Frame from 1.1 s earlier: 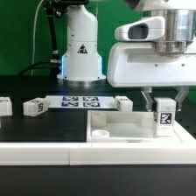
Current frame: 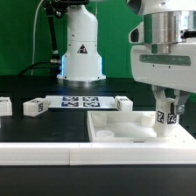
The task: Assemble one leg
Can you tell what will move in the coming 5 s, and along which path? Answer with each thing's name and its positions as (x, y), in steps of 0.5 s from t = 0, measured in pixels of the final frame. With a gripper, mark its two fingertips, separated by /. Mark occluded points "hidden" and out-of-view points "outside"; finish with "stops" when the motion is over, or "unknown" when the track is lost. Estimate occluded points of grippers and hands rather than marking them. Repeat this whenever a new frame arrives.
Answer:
gripper: (165, 109)/(175, 112) (166, 109)/(174, 113) (158, 108)/(185, 113) (153, 111)/(190, 113) (152, 113)/(189, 113) (153, 114)/(186, 113) (161, 113)/(177, 113) (160, 112)/(176, 114) (162, 112)/(175, 115) (165, 111)/(172, 115) (167, 111)/(170, 116)

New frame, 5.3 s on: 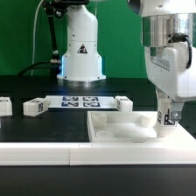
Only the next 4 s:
white table leg with marker tags: (168, 118) (168, 118) (168, 118) (168, 118) (168, 118) (168, 118) (165, 119) (152, 118) (152, 119)
white square tabletop: (135, 128) (135, 128) (135, 128) (135, 128) (135, 128) (135, 128) (132, 128) (120, 126) (121, 127)
gripper: (165, 110)/(173, 118) (159, 109)/(180, 118) (154, 110)/(186, 116) (152, 110)/(190, 113) (151, 114)/(187, 114) (161, 114)/(177, 114) (158, 114)/(175, 115) (143, 113)/(159, 116) (135, 111)/(167, 119)

